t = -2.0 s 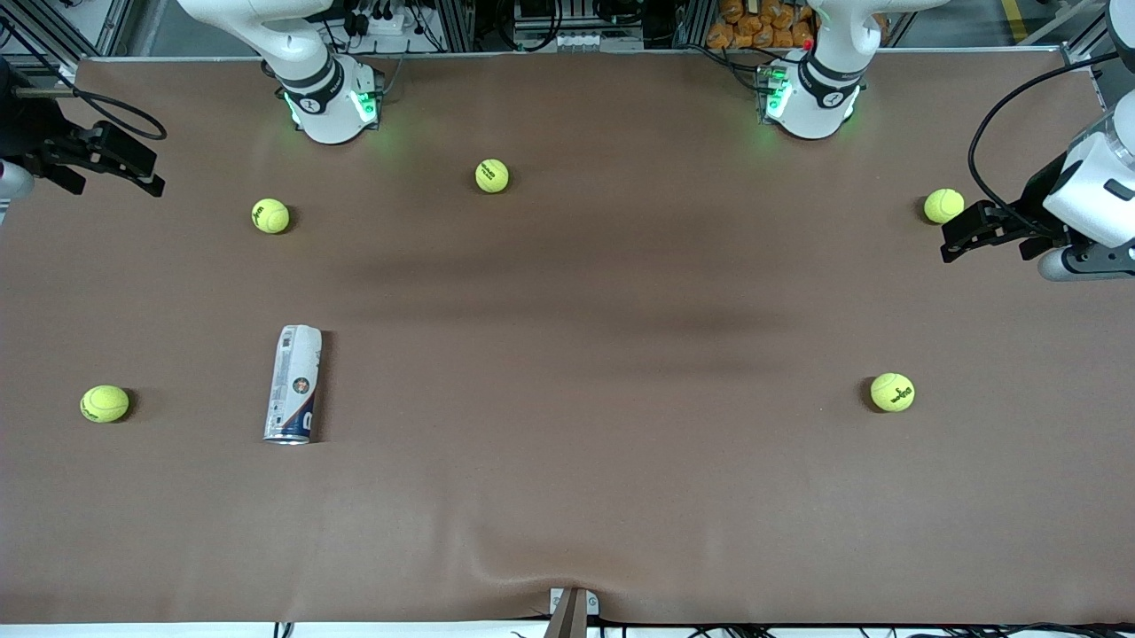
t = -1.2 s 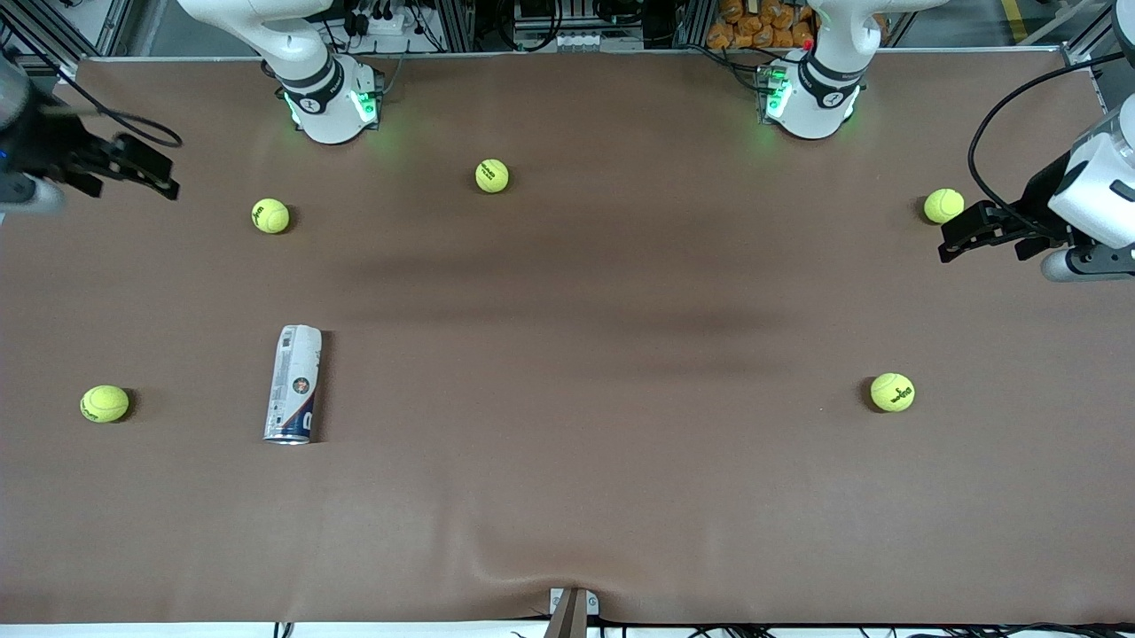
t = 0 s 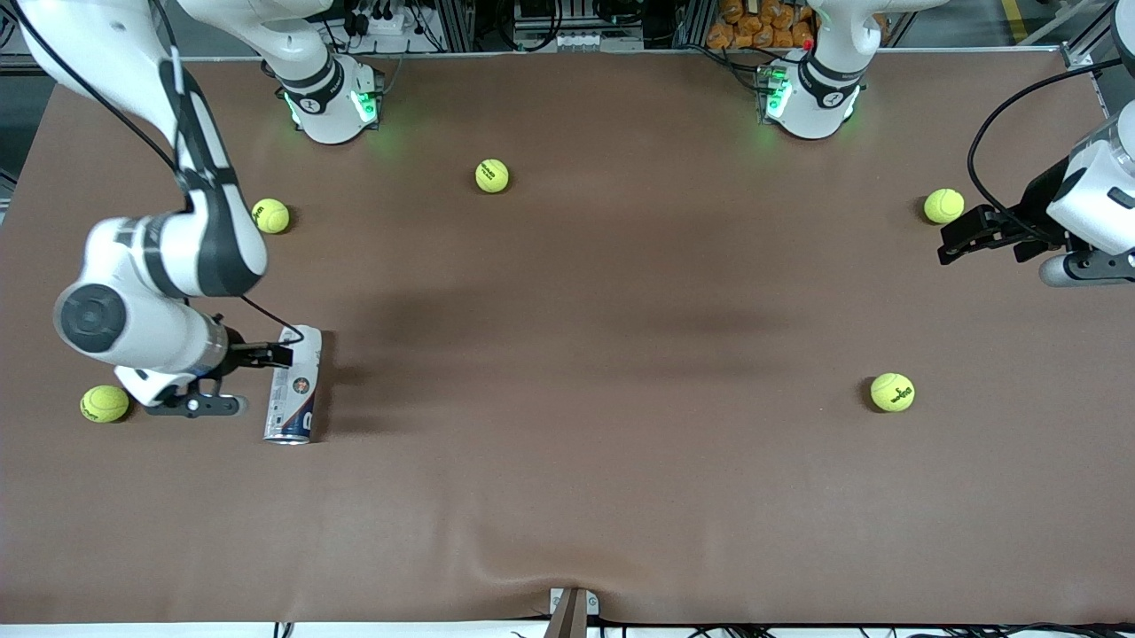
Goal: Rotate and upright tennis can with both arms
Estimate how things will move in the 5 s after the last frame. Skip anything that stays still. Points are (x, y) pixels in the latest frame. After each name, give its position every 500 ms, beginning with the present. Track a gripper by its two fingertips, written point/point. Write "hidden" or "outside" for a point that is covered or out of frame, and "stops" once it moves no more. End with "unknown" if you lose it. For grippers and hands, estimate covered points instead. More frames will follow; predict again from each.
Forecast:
clear tennis can with white and blue label: (293, 385) (293, 385) (290, 385) (288, 385) (347, 388) (407, 392) (479, 368) (552, 330) (573, 332) (580, 370) (579, 378)
robot's right gripper: (228, 362)/(282, 363) (250, 369)/(299, 369) (258, 376)/(306, 376) (266, 377)/(309, 376) (293, 393)/(328, 389) (352, 399)/(392, 386) (474, 361)/(498, 338) (539, 343)/(545, 317) (567, 340)/(561, 307) (540, 369)/(539, 333) (401, 394)/(432, 353)

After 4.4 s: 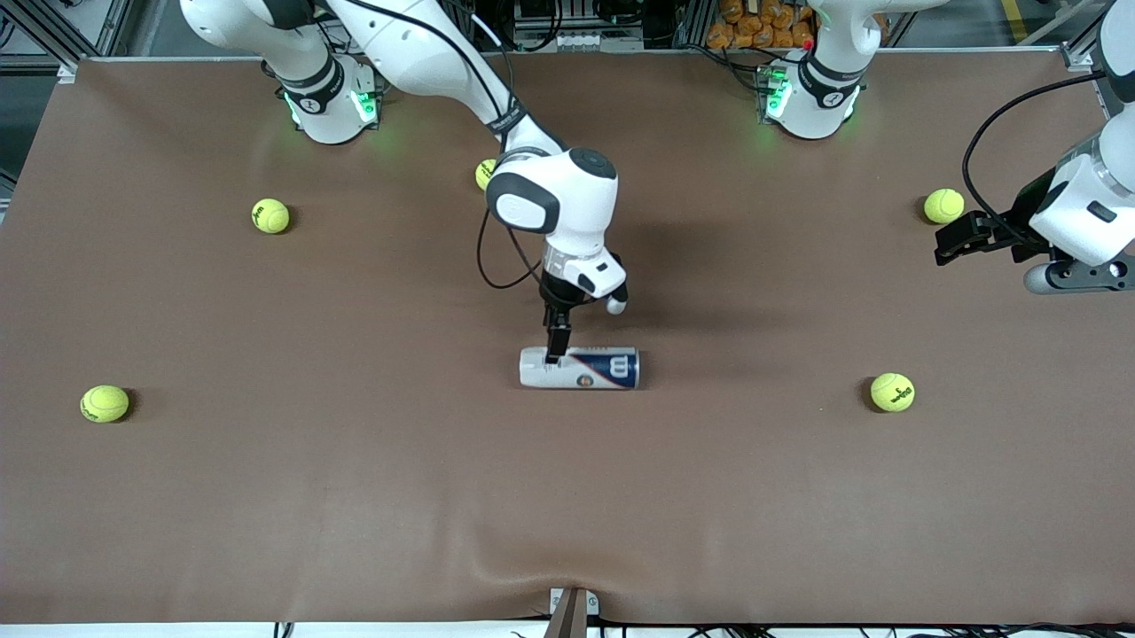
clear tennis can with white and blue label: (580, 369) (579, 377) (579, 385) (578, 393) stops
robot's left gripper: (940, 260)/(1010, 256) (929, 264)/(993, 261) (926, 269)/(988, 265) (901, 275)/(958, 272) (839, 291)/(880, 288) (811, 316)/(838, 315) (776, 350)/(795, 350) (737, 367)/(749, 365) (697, 381)/(709, 375) (660, 386)/(676, 380) (645, 387)/(660, 383)
robot's right gripper: (548, 364)/(546, 329) (434, 391)/(457, 351) (225, 372)/(292, 336) (131, 316)/(215, 298) (74, 277)/(160, 273) (29, 243)/(104, 245) (52, 230)/(127, 231) (53, 231)/(127, 231) stops

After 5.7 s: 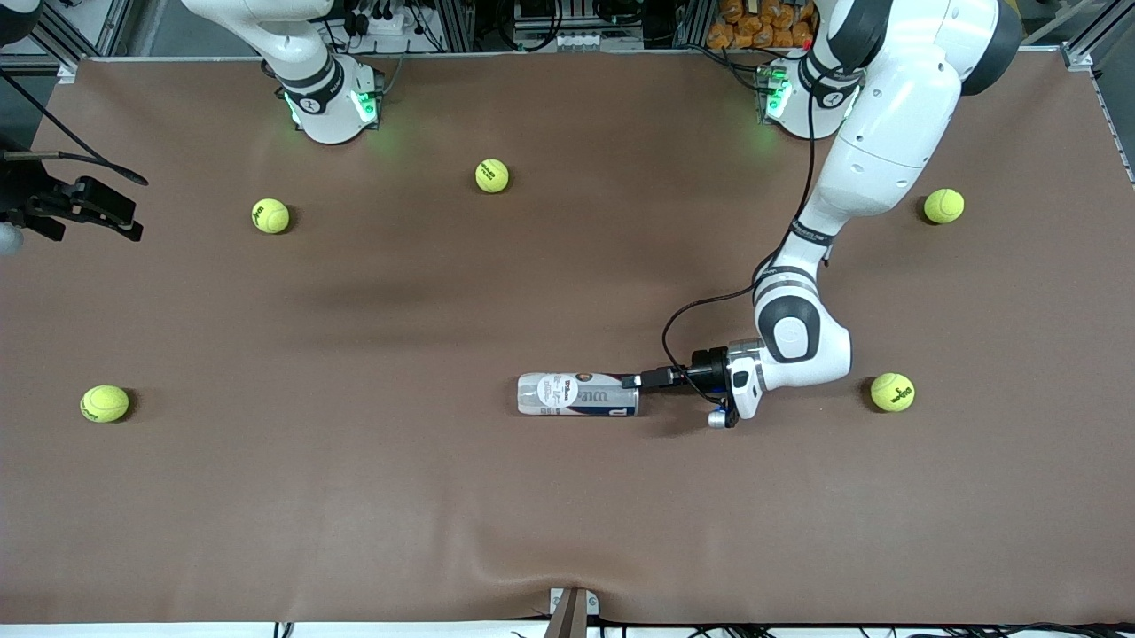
clear tennis can with white and blue label: (578, 395) (576, 397) (574, 377) (573, 357) (582, 318) (595, 284) (597, 274) stops
robot's left gripper: (622, 383)/(629, 382) (622, 389)/(623, 389) (610, 378)/(611, 377) (591, 354)/(593, 353) (589, 316)/(592, 315) (585, 273)/(588, 272) (572, 260)/(575, 259) (570, 265)/(572, 264) (569, 266)/(572, 265) (566, 267)/(575, 264) (556, 269)/(579, 262)

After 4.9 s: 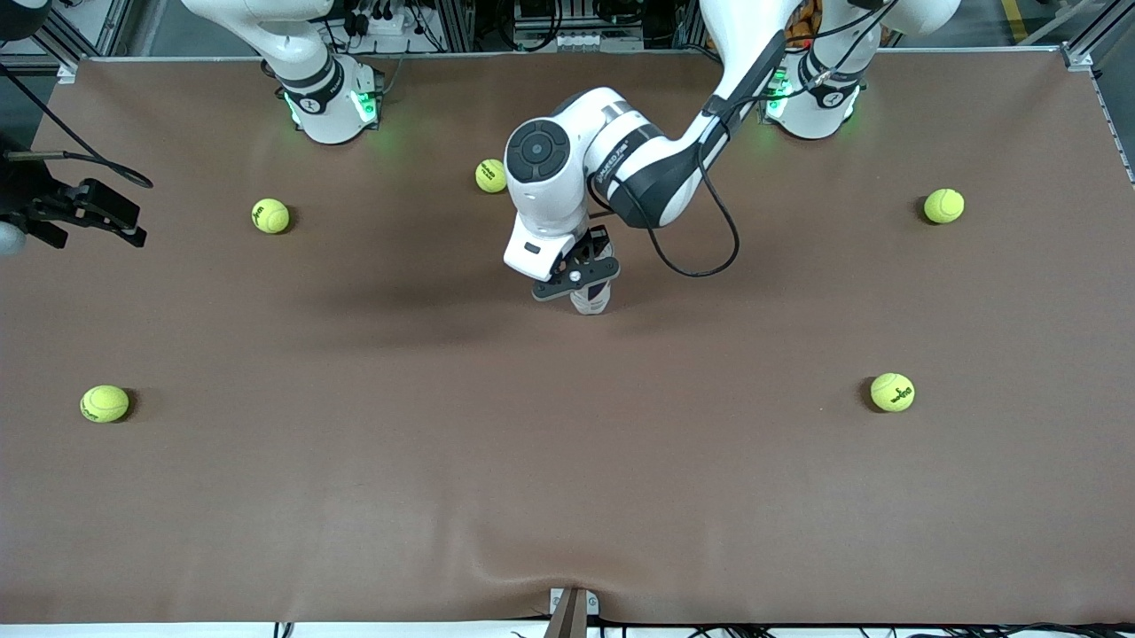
robot's left gripper: (558, 269)/(578, 262) (542, 264)/(587, 250) (567, 273)/(622, 255) (655, 310)/(716, 293) (750, 335)/(813, 323) (843, 351)/(908, 344) (897, 284)/(967, 278) (946, 217)/(1017, 212) (977, 246)/(1055, 240) (998, 244)/(1080, 236) (997, 241)/(1076, 233)
robot's right gripper: (67, 241)/(140, 240) (65, 237)/(138, 236) (41, 222)/(117, 222) (28, 221)/(106, 222) (23, 220)/(102, 221) (25, 223)/(103, 224) (28, 229)/(106, 230) (30, 232)/(108, 233) (39, 239)/(115, 240) (44, 248)/(120, 249) (39, 249)/(115, 249)

